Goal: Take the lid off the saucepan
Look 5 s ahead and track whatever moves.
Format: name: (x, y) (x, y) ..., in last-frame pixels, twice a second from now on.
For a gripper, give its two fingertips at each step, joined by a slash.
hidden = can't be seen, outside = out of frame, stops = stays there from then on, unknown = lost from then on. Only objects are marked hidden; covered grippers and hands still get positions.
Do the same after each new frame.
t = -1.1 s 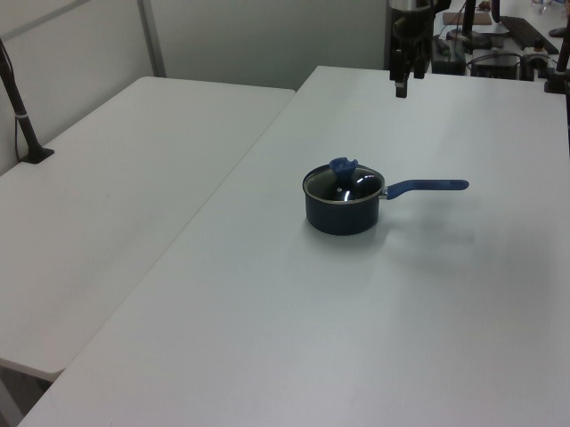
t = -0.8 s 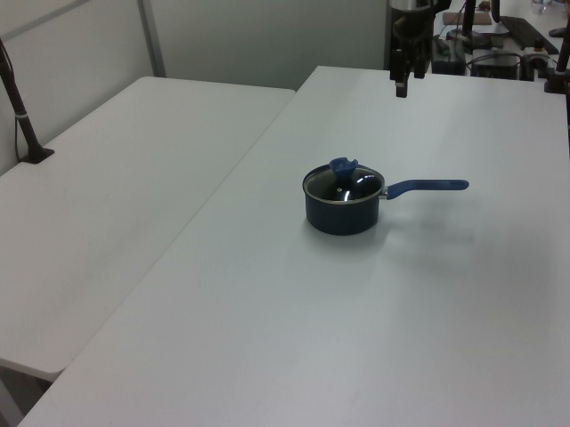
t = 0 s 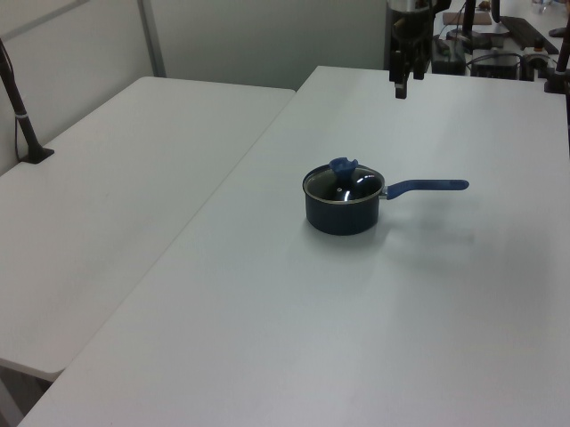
glass lid with blue knob: (344, 181) (344, 181) (344, 181) (344, 181) (343, 181) (343, 179) (344, 172) (374, 145) (407, 150) (425, 158) (429, 157)
gripper: (418, 81)/(402, 99) (404, 102)/(389, 121) (356, 142)/(336, 159) (350, 154)/(336, 167) (349, 158)/(335, 171) (349, 167)/(337, 182) (348, 160)/(339, 172) (378, 133)/(370, 146) (411, 139)/(403, 151) (432, 147)/(426, 159) (433, 118)/(422, 137)

